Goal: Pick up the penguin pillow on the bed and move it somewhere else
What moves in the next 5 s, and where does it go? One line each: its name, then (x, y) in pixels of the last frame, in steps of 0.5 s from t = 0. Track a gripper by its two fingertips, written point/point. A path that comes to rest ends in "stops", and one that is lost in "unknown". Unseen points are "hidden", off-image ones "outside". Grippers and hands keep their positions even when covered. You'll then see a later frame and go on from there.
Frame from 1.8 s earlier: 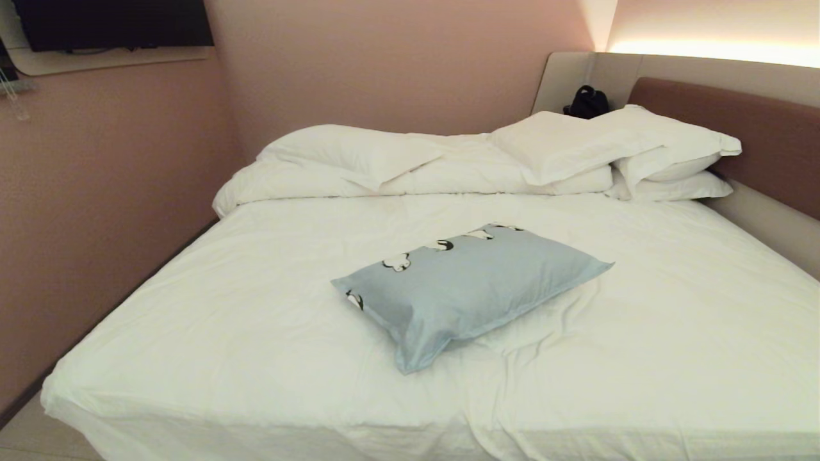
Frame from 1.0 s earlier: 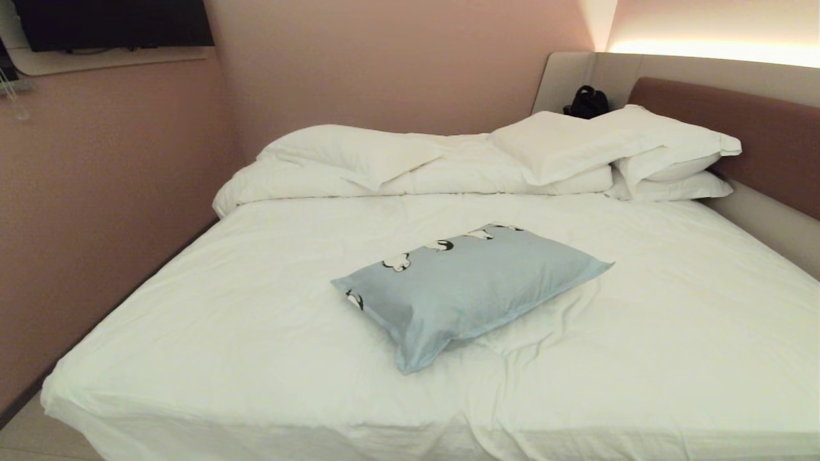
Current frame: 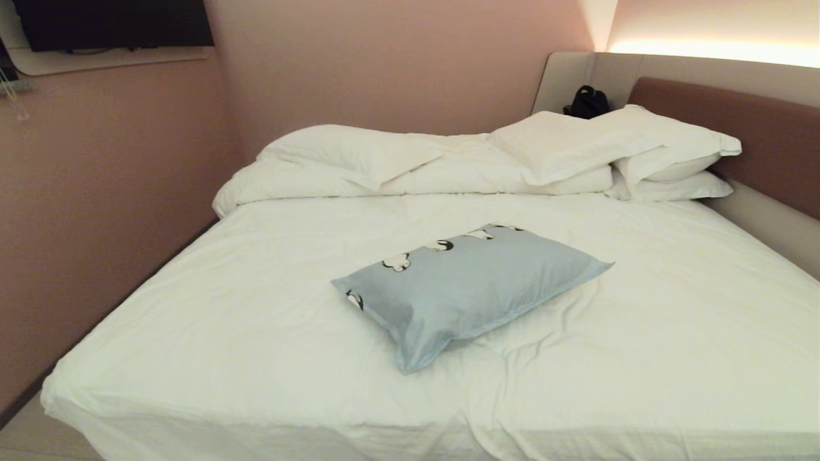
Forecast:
blue penguin pillow: (466, 287) (469, 305) (470, 324) stops
robot's right gripper: outside outside outside outside outside (734, 376)/(734, 376) (605, 270)/(605, 270) (542, 266)/(542, 266) (526, 277)/(537, 280) (507, 283)/(538, 287) (501, 296)/(540, 292)

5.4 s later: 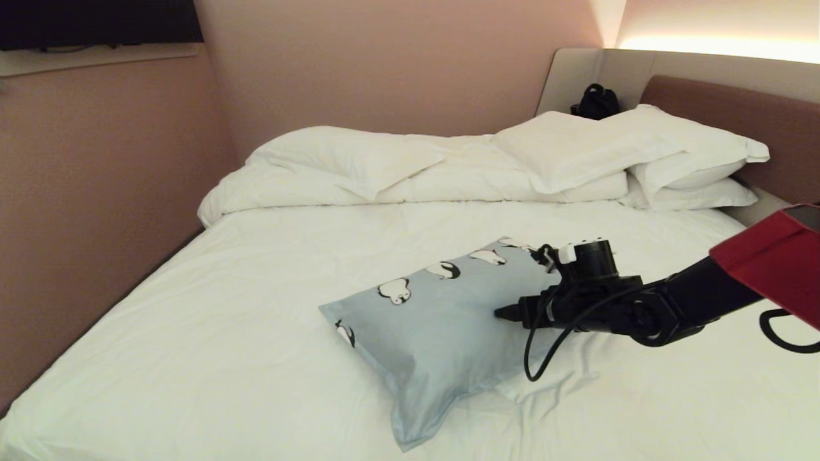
blue penguin pillow: (468, 327) (465, 328) (463, 328) (463, 327) (464, 326) (465, 326) (465, 325) (466, 321) (475, 310) (498, 297) (512, 265)
robot's right gripper: (493, 309)/(533, 304) (486, 327)/(524, 323) (479, 345)/(517, 339) (483, 349)/(512, 344) (489, 348)/(507, 345) (490, 344)/(506, 342) (497, 333)/(502, 332) (503, 311)/(503, 311) (510, 283)/(510, 283) (526, 247)/(527, 247) (556, 208)/(556, 208)

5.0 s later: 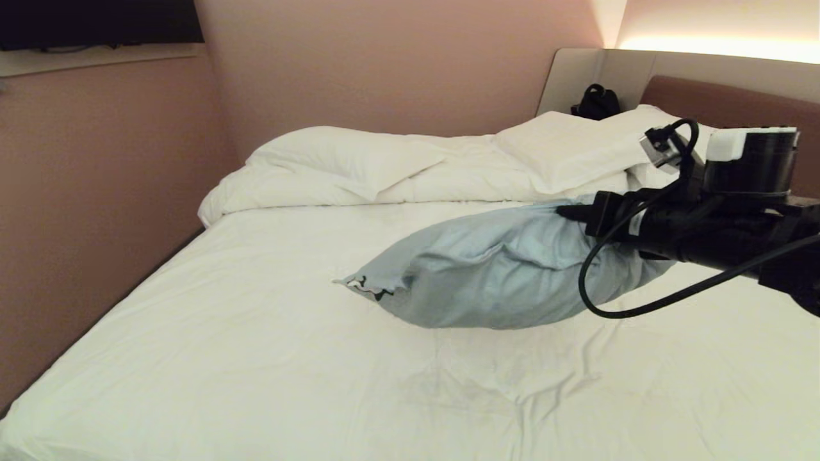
blue penguin pillow: (512, 265) (521, 255) (521, 255) (549, 243) (576, 231) (600, 216) (616, 215) (639, 214) (627, 236) (611, 252) (596, 263)
robot's right gripper: (556, 208)/(556, 208) (567, 195)/(568, 195) (571, 193)/(571, 193) (587, 184)/(587, 185) (619, 168)/(619, 168) (645, 159)/(645, 159) (656, 159)/(656, 160) (676, 156)/(677, 156) (659, 184)/(660, 184) (642, 224)/(642, 224) (630, 227)/(630, 227)

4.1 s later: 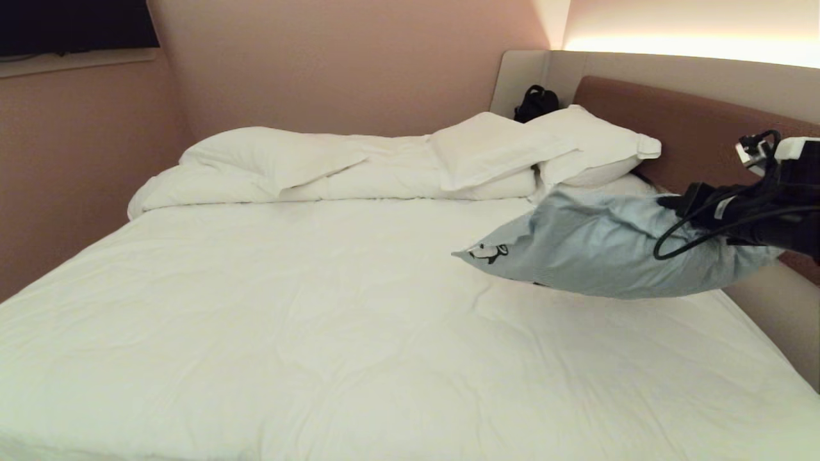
blue penguin pillow: (621, 243) (607, 255) (593, 266) (576, 282) (555, 304) (537, 318) (538, 320) (563, 359) stops
robot's right gripper: (652, 195)/(652, 195) (639, 227)/(639, 227) (625, 225)/(626, 225) (613, 212)/(613, 212) (576, 232)/(576, 231) (564, 248)/(564, 248) (565, 252)/(567, 252) (567, 245)/(584, 237) (600, 199)/(629, 188) (628, 195)/(671, 210) (629, 292)/(678, 330)

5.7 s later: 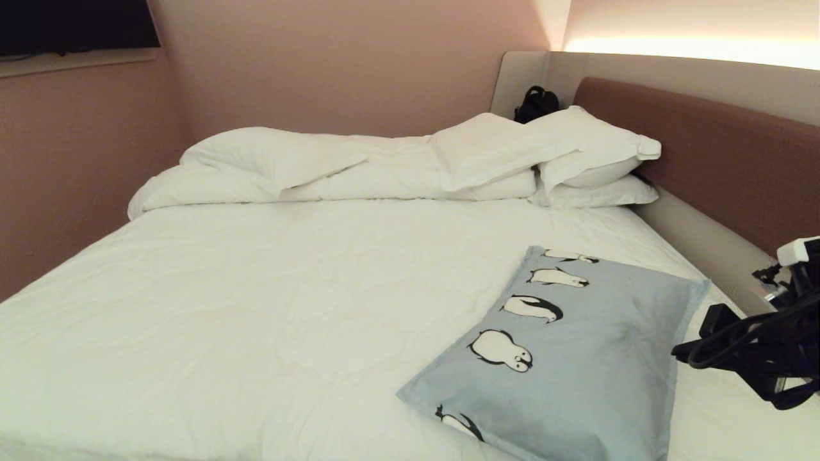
robot's right gripper: (667, 347)/(667, 347) (668, 359)/(669, 360) (658, 349)/(686, 376) (657, 384)/(697, 420) (647, 407)/(692, 444) (634, 426)/outside (627, 393)/(674, 434) (640, 357)/(684, 403) (631, 349)/(673, 393) (622, 325)/(660, 365) (601, 336)/(646, 376)

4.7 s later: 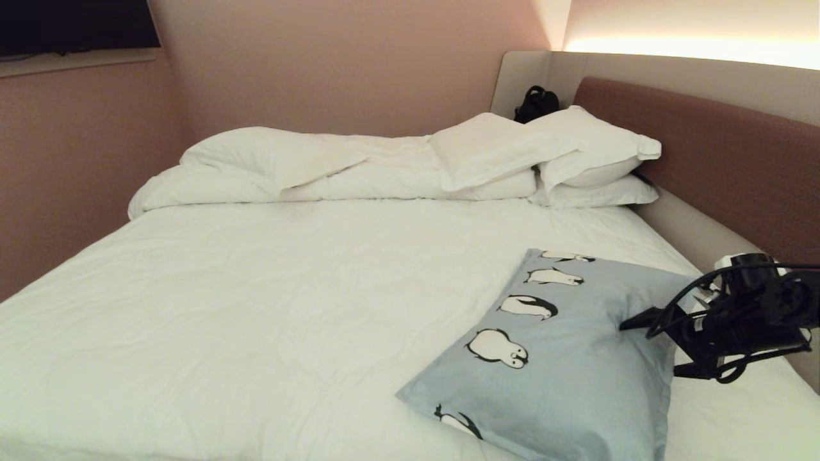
blue penguin pillow: (565, 359) (562, 359) (559, 359) (552, 355) (548, 352) (579, 342) (629, 332) (669, 323) (689, 295) (696, 276) (700, 273)
robot's right gripper: (614, 320)/(653, 360) (602, 348)/(650, 388) (583, 350)/(634, 388) (559, 325)/(605, 362) (561, 329)/(587, 351) (598, 315)/(598, 315) (638, 279)/(639, 279) (667, 260)/(668, 260) (689, 230)/(690, 230) (701, 222)/(702, 222) (702, 213)/(702, 213)

